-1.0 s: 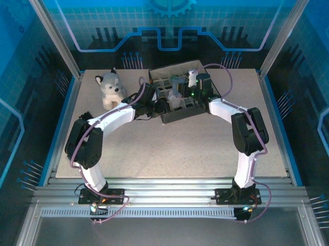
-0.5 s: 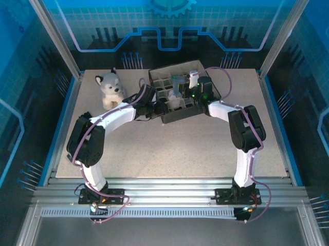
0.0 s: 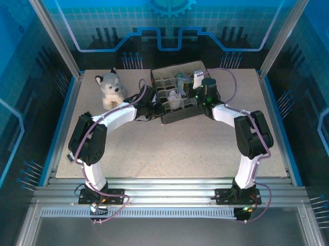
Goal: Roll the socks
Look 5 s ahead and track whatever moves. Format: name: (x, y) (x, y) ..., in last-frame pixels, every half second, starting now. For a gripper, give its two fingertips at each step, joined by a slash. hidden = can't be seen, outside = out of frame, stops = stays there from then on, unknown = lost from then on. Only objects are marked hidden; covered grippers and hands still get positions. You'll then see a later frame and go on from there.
grey divided organizer box: (182, 92) (182, 106) (181, 109) (181, 109) (181, 109) (181, 109) (181, 111) stops
blue rolled socks: (183, 84) (182, 90) (179, 90) (176, 89) (177, 93) (181, 95) (184, 96) (184, 98) (180, 99) (177, 103) (178, 102)
white rolled socks: (174, 100) (169, 112) (168, 115) (168, 115) (168, 115) (167, 115) stops
robot's left gripper: (162, 114)/(164, 113) (151, 126)/(152, 126) (149, 128)/(150, 127) (149, 128)/(150, 127) (149, 127)/(149, 127) (146, 127)/(147, 127) stops
robot's right gripper: (185, 83)/(187, 83) (183, 90)/(185, 90) (181, 94)/(183, 93) (177, 90)/(179, 89) (178, 93)/(180, 93) (182, 94)/(184, 94) (185, 96)/(187, 96) (185, 98)/(187, 98) (181, 99)/(183, 98) (177, 103)/(181, 103) (175, 103)/(185, 102)

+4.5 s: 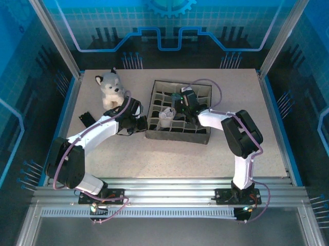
grey divided organizer box: (179, 112) (179, 112) (179, 112) (179, 112) (179, 112) (180, 113) (184, 110) (186, 108) (187, 108) (187, 108) (184, 104)
blue rolled socks: (177, 103) (178, 102) (179, 101) (180, 102) (180, 105) (181, 108) (184, 103) (186, 99) (186, 99) (186, 99) (182, 96)
white rolled socks: (166, 117) (166, 117) (166, 117) (166, 117) (166, 118) (167, 118) (171, 116) (174, 114) (174, 114) (174, 114) (171, 111)
robot's left gripper: (145, 128)/(146, 128) (145, 128)/(146, 128) (145, 128)/(146, 128) (145, 128)/(146, 128) (145, 128)/(146, 128) (146, 128)/(146, 128) (149, 127)/(150, 127) (154, 123)/(157, 122) (141, 108)/(148, 109) (110, 124)/(129, 126) (103, 129)/(122, 131)
robot's right gripper: (177, 103)/(181, 103) (175, 103)/(185, 102) (175, 97)/(187, 96) (178, 87)/(180, 87) (180, 102)/(182, 102) (177, 106)/(179, 106) (180, 102)/(184, 101) (183, 87)/(188, 86) (201, 103)/(214, 100) (222, 124)/(241, 124) (219, 121)/(238, 120)

